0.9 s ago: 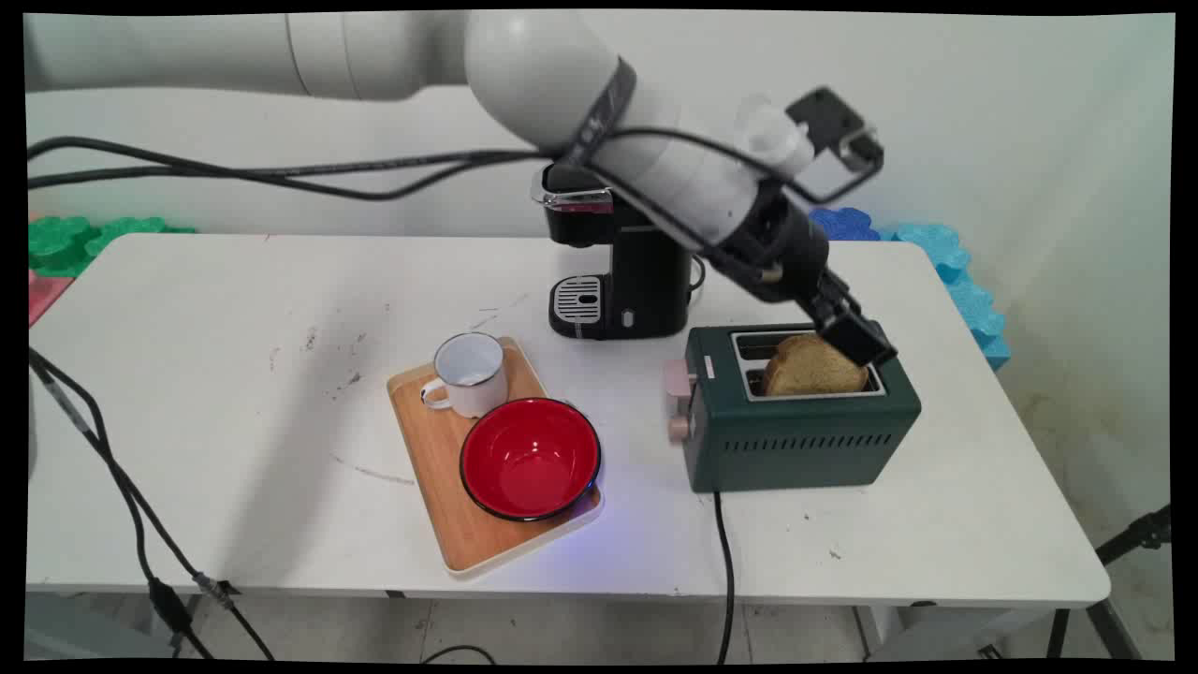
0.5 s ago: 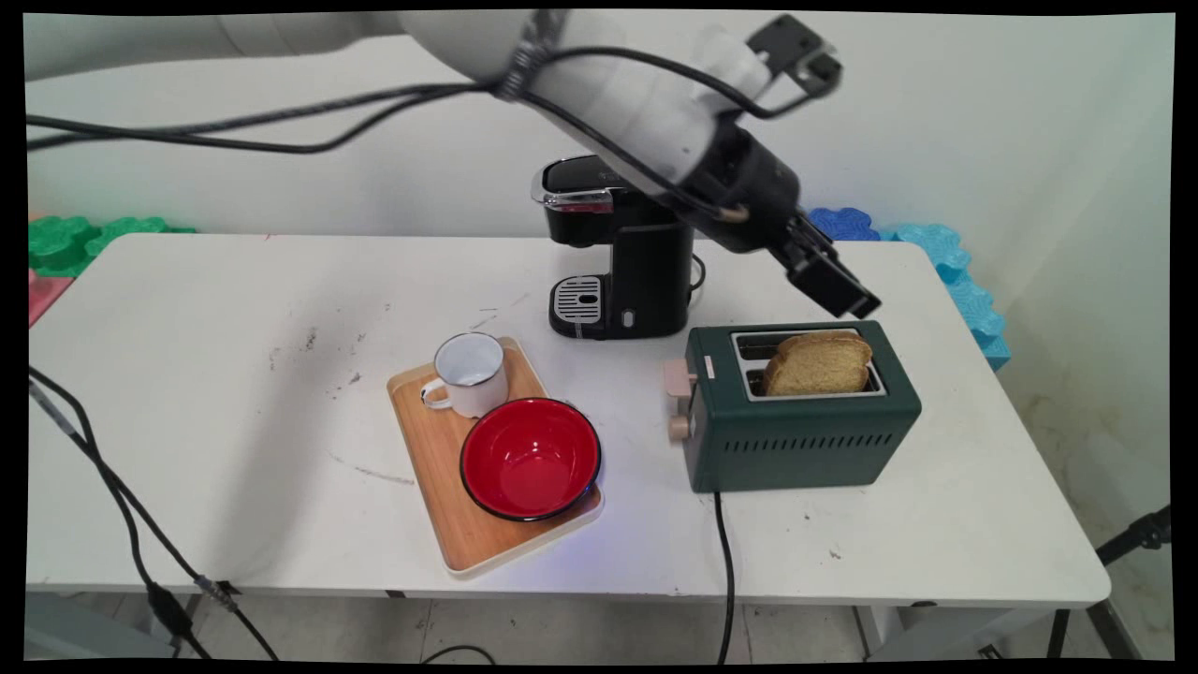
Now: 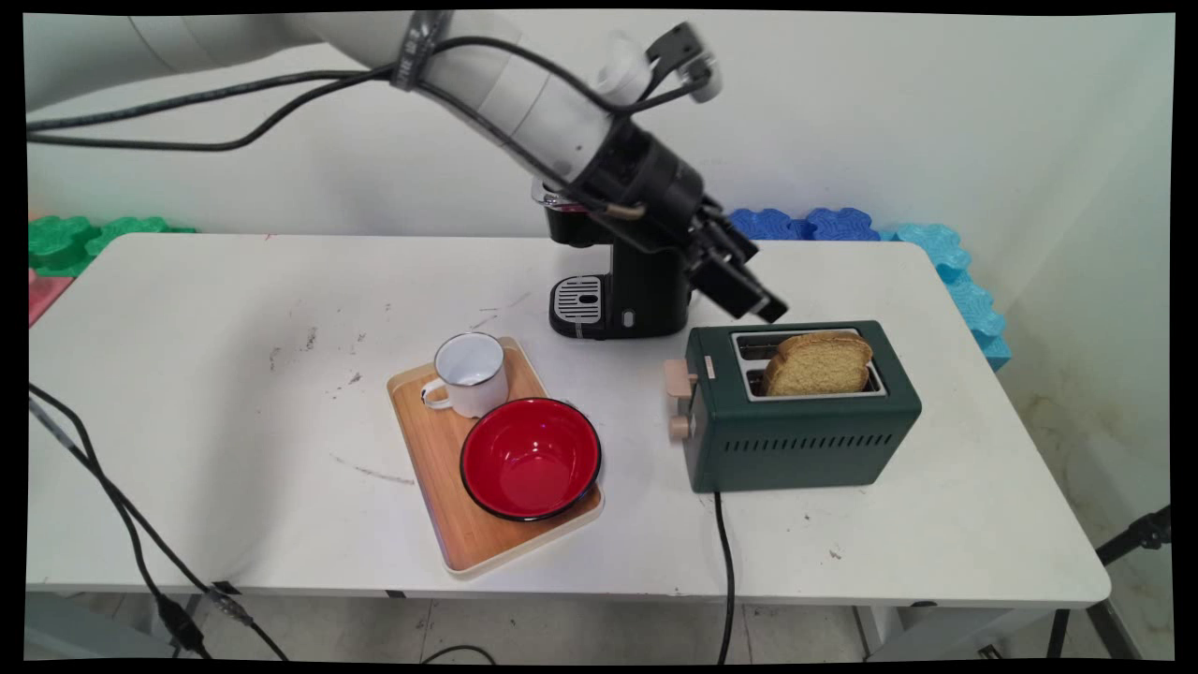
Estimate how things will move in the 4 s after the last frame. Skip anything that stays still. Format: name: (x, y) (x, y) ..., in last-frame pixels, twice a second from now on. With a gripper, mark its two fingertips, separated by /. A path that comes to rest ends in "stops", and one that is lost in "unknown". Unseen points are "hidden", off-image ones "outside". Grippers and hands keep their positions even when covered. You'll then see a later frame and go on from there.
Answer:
slice of bread: (814, 376) (814, 376) (814, 376) (814, 378) (813, 380) (812, 383) (811, 390) (811, 396) (811, 403)
pink toaster lever: (678, 378) (678, 378) (678, 378) (678, 381) (678, 383) (677, 387) (675, 399) (673, 407) (672, 412)
black robot gripper: (752, 309)/(779, 311) (713, 323)/(736, 326) (708, 335)/(715, 330) (696, 350)/(703, 344) (685, 364)/(691, 359) (674, 379)/(680, 373) (673, 390)/(678, 385) (670, 399)/(675, 394) (668, 404)/(674, 399)

